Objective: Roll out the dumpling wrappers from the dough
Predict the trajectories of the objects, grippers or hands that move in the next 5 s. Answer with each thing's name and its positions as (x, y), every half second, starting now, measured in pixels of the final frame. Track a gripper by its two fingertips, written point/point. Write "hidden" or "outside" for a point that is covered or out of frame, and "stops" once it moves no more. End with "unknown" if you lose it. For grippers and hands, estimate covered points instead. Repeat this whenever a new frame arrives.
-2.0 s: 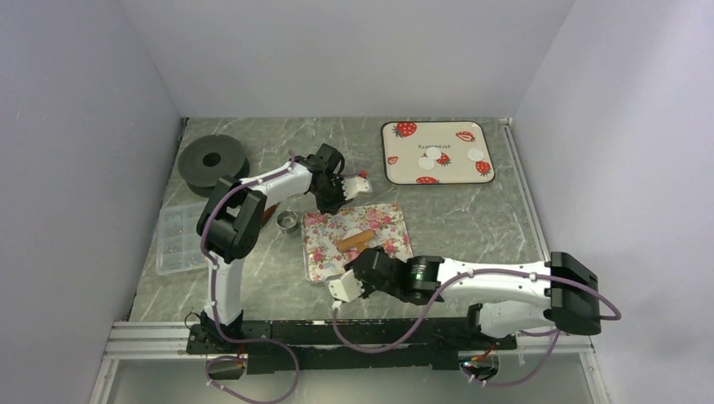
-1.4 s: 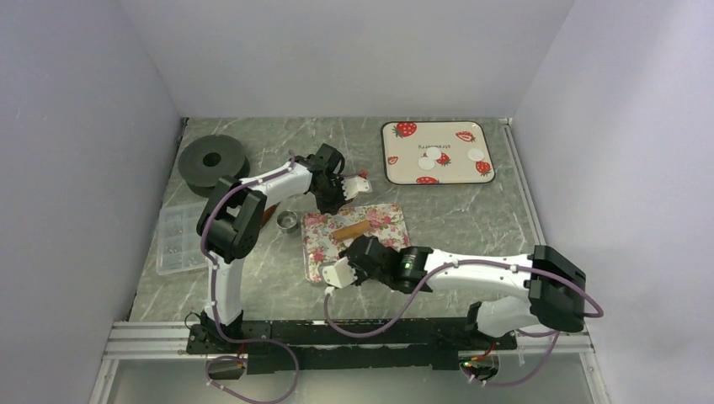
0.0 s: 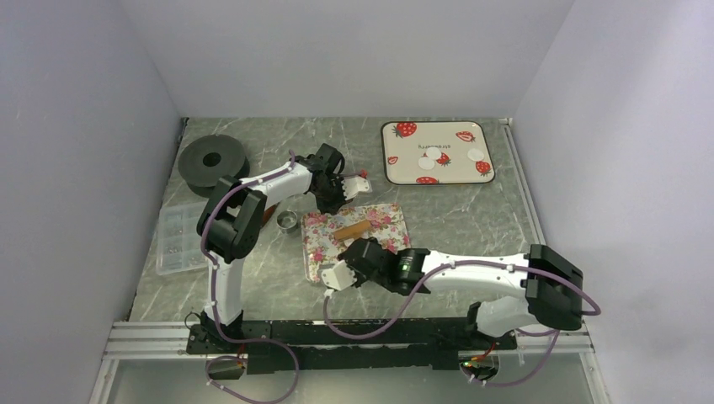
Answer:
wooden dough roller: (354, 235) (362, 251) (377, 261) (361, 230) (356, 237) (357, 237) (358, 238) (358, 238) (360, 241) (362, 243) (356, 232)
robot's right gripper: (365, 254)/(361, 244) (372, 266)/(368, 256) (386, 272)/(382, 262) (367, 235)/(364, 225) (371, 249)/(367, 239) (373, 253)/(369, 243) (370, 251)/(366, 241) (369, 250)/(365, 240) (372, 251)/(368, 241) (376, 256)/(373, 247) (371, 250)/(368, 241)

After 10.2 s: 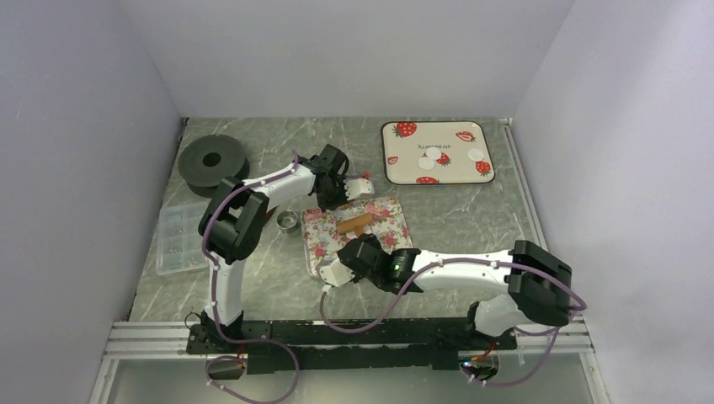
robot's right gripper: (366, 248)/(363, 239) (369, 248)/(366, 239) (375, 257)/(372, 248) (371, 257)/(368, 248) (368, 248)/(364, 239) (372, 252)/(368, 243) (375, 264)/(371, 254) (372, 261)/(369, 250) (369, 251)/(366, 240) (375, 261)/(371, 250) (380, 268)/(377, 257)

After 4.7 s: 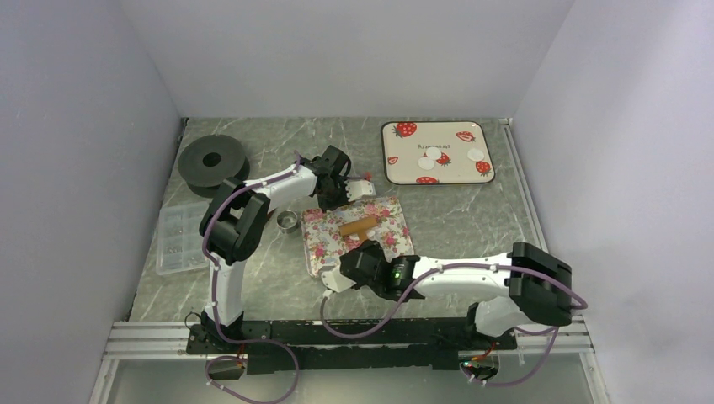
wooden dough roller: (360, 232) (363, 237) (366, 242) (366, 240) (366, 237) (368, 236) (371, 238) (373, 241) (375, 244) (375, 240) (379, 252)
robot's right gripper: (371, 255)/(367, 245) (376, 260)/(373, 249) (379, 265)/(376, 254) (374, 255)/(371, 244) (377, 256)/(374, 245) (387, 264)/(385, 253) (383, 256)/(380, 245) (385, 257)/(383, 246) (389, 266)/(386, 255) (384, 252)/(382, 241) (391, 268)/(388, 257)

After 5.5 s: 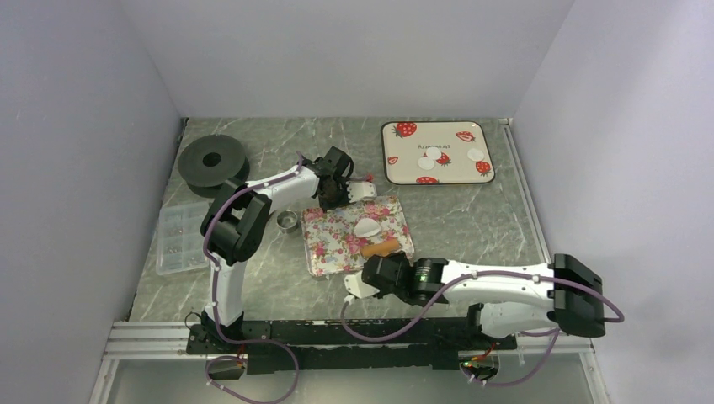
wooden dough roller: (383, 254) (373, 239) (367, 237) (365, 233) (366, 230) (366, 230) (369, 232) (369, 229) (369, 225) (373, 236) (374, 238)
robot's right gripper: (394, 267)/(392, 256) (389, 248)/(388, 237) (381, 241)/(378, 232) (379, 238)/(376, 229) (383, 246)/(380, 237) (383, 246)/(380, 237) (385, 252)/(382, 242) (384, 248)/(382, 239) (380, 236)/(379, 227) (385, 245)/(384, 236) (384, 247)/(383, 237)

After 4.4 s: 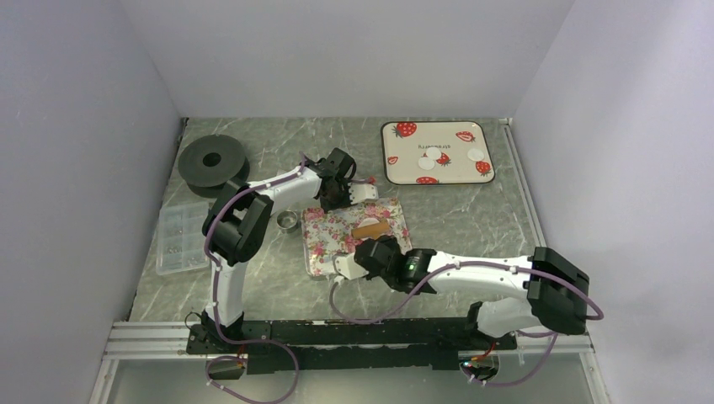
wooden dough roller: (373, 235) (374, 238) (375, 241) (375, 239) (373, 232) (373, 231) (375, 234) (378, 239) hidden (374, 215) (384, 220)
robot's right gripper: (386, 248)/(384, 239) (383, 243)/(381, 234) (382, 241)/(381, 232) (387, 251)/(385, 241) (389, 257)/(387, 248) (385, 249)/(383, 240) (384, 246)/(382, 237) (393, 260)/(390, 251) (399, 260)/(397, 250) (390, 237)/(393, 226) (396, 218)/(404, 214)

